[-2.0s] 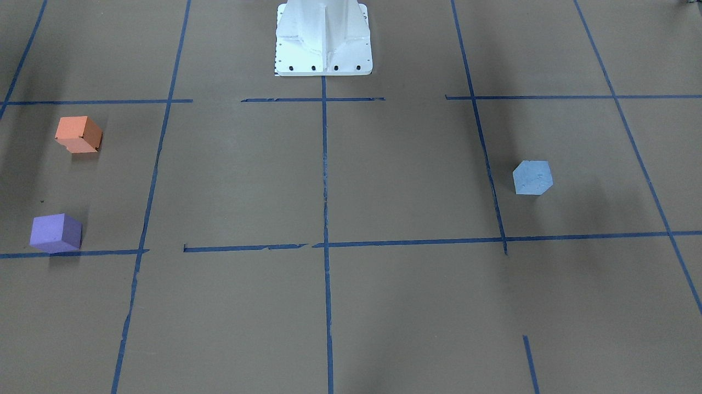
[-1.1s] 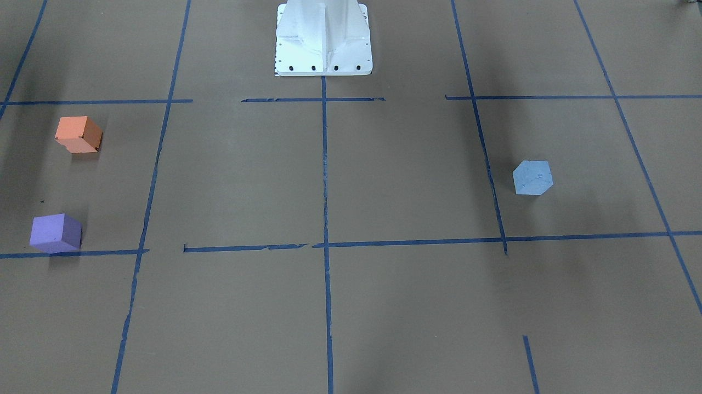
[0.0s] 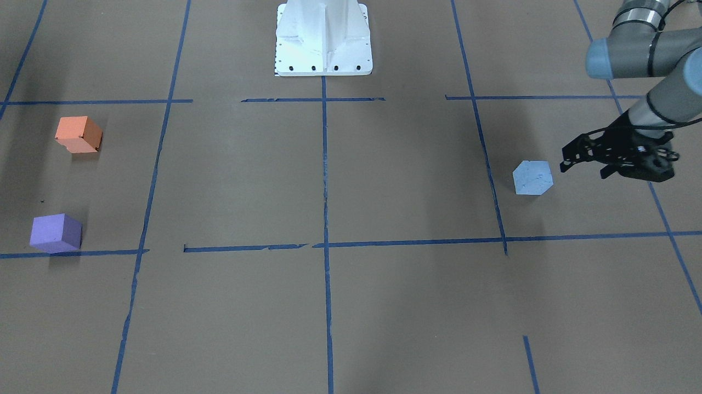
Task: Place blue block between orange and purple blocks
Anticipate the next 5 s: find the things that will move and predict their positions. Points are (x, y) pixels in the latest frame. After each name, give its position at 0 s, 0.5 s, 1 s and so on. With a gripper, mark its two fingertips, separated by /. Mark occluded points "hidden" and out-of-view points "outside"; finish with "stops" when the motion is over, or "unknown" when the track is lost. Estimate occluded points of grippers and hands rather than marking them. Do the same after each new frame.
light blue block: (532, 177) (532, 177) (532, 177) (509, 180) (454, 185) (369, 180) (355, 179) (341, 177) (331, 176) stops
robot's left gripper: (580, 181)/(542, 177) (557, 182)/(520, 179) (553, 186)/(519, 184) (537, 189)/(513, 188) (468, 192)/(442, 190) (365, 188)/(340, 189) (342, 184)/(318, 185) (350, 186)/(312, 187) (401, 193)/(358, 194) (544, 187)/(498, 182) outside/(675, 143)

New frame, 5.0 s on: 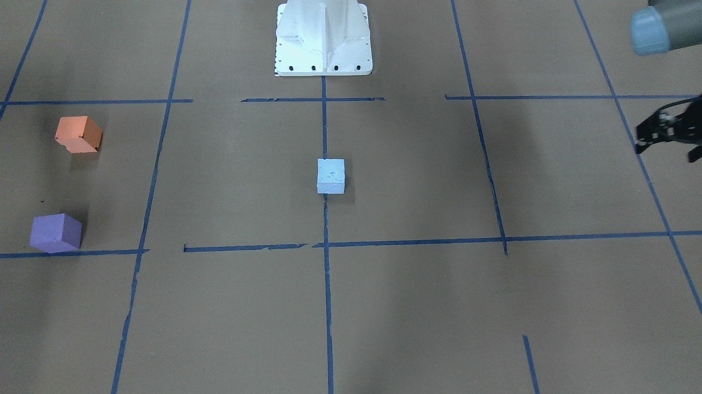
light blue block: (331, 176) (331, 176) (331, 176) (331, 176) (330, 176) (329, 176) hidden hidden hidden (91, 193) (83, 189)
robot's left gripper: outside/(675, 143) outside outside stops
robot's right gripper: outside (143, 149)/(94, 157) (291, 162)/(248, 163) (345, 173)/(304, 171) (352, 183)/(313, 181) (346, 187)/(308, 185) (342, 187)/(318, 186) (297, 202)/(270, 202) (172, 206)/(143, 209) (91, 190)/(62, 193) (74, 180)/(42, 182)

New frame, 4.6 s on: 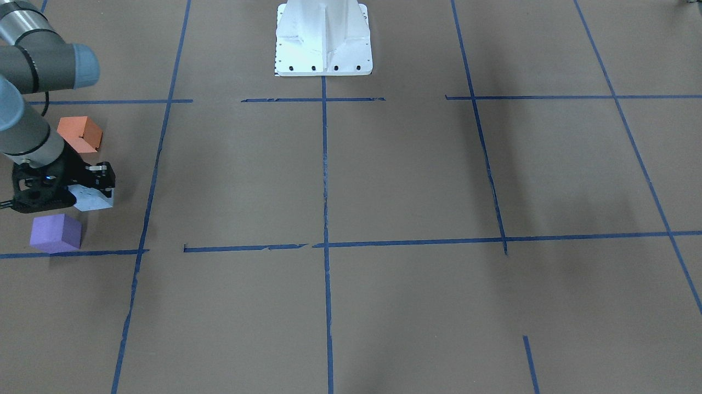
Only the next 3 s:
light blue block: (91, 193) (81, 188) (71, 184) (66, 182) stops
robot's right gripper: (85, 187)/(57, 190) (74, 180)/(42, 182) (77, 175)/(34, 177) outside outside outside outside

